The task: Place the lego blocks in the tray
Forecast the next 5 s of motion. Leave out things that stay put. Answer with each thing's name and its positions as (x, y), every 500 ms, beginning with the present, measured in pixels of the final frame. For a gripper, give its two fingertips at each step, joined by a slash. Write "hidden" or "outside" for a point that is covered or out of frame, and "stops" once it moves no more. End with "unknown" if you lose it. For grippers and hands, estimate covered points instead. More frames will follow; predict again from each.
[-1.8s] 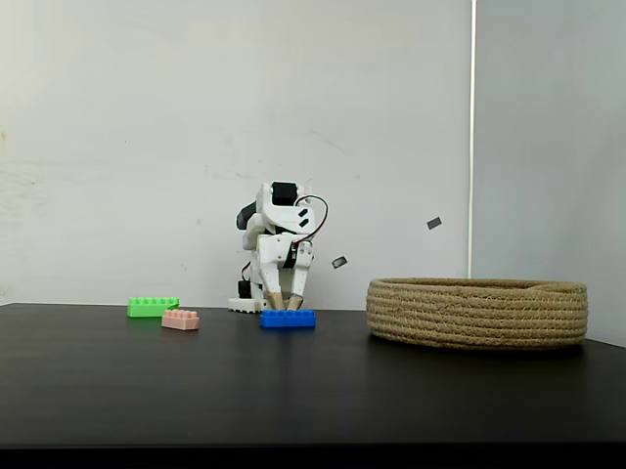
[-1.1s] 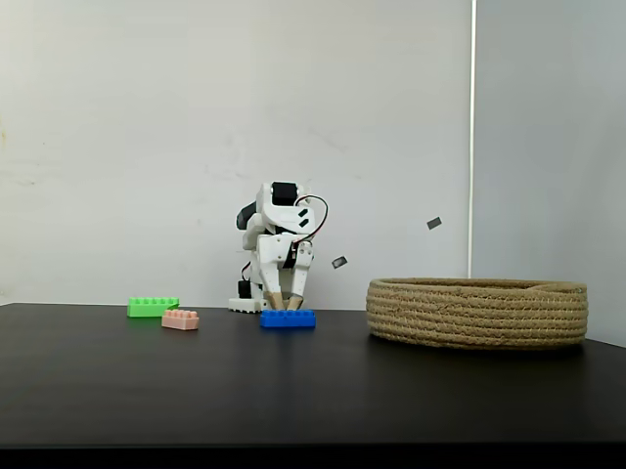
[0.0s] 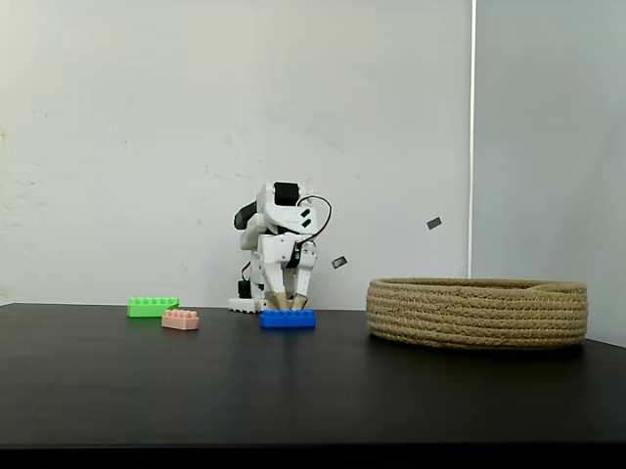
blue lego block: (288, 319) (288, 319) (288, 319) (288, 319) (288, 319) (288, 319) (305, 284) (367, 264) hidden hidden hidden
gripper: (289, 322)/(289, 322) (289, 323)/(294, 322) (301, 286)/(301, 286) (302, 269)/(300, 239) (298, 312)/(283, 295) (295, 329)/(285, 317) (301, 318)/(298, 314) (373, 257)/(374, 250) (448, 264)/(451, 251) (388, 257)/(370, 230) (256, 280)/(197, 258)

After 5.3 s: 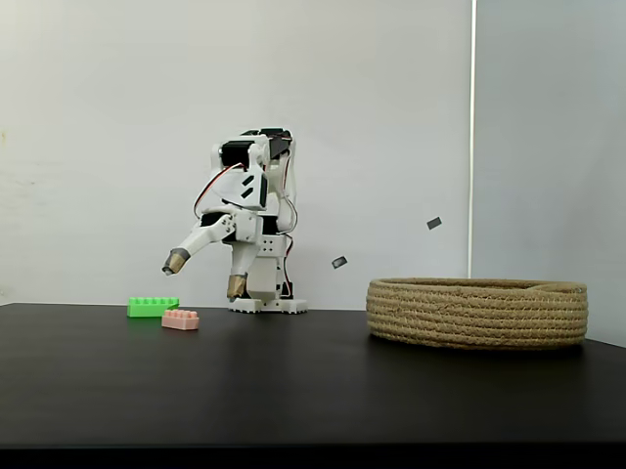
pink lego block: (180, 320) (180, 320) (188, 319) (248, 288) (320, 244) hidden hidden hidden hidden hidden hidden
gripper: (235, 301)/(172, 286) (208, 336)/(138, 332) (200, 356)/(184, 355) (260, 299)/(252, 297) (365, 242)/(361, 236) (415, 234)/(404, 208) (319, 243)/(313, 197) (195, 266)/(205, 250) (163, 297)/(169, 299) (145, 323)/(146, 326) (143, 330)/(142, 331)

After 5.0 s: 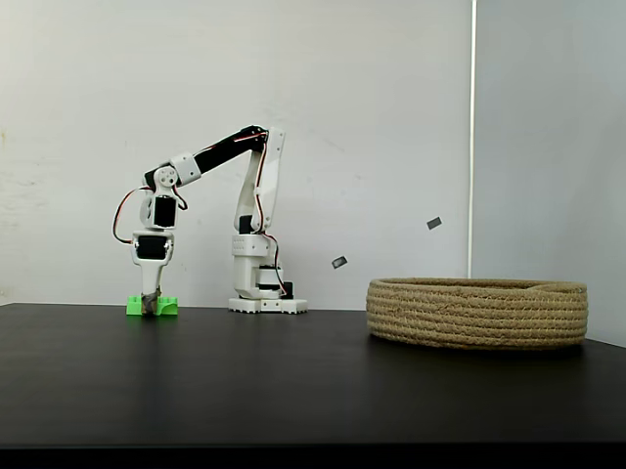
green lego block: (152, 306) (184, 270) (324, 201) hidden hidden hidden hidden hidden hidden hidden hidden
gripper: (143, 330)/(142, 331) (182, 278)/(183, 275) (320, 209)/(322, 199) (418, 206)/(419, 191) (396, 223)/(399, 174) (280, 223)/(280, 223) (266, 296)/(266, 296) (267, 293)/(267, 293) (264, 320)/(264, 320) (265, 302)/(274, 298) (267, 284)/(270, 266)

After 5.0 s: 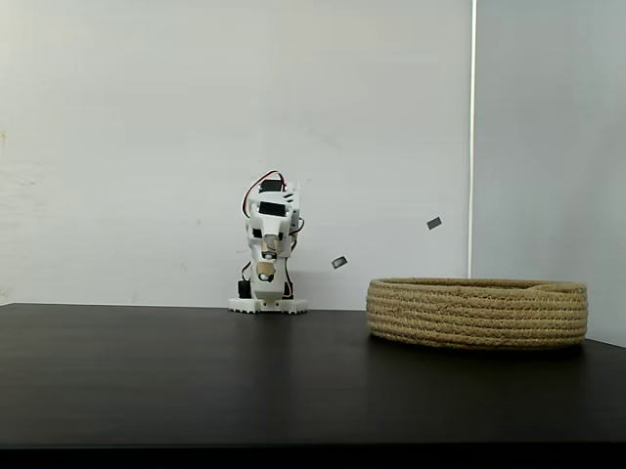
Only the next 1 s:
gripper: (267, 284)/(270, 266) (268, 283)/(268, 282) (268, 283)/(268, 282)

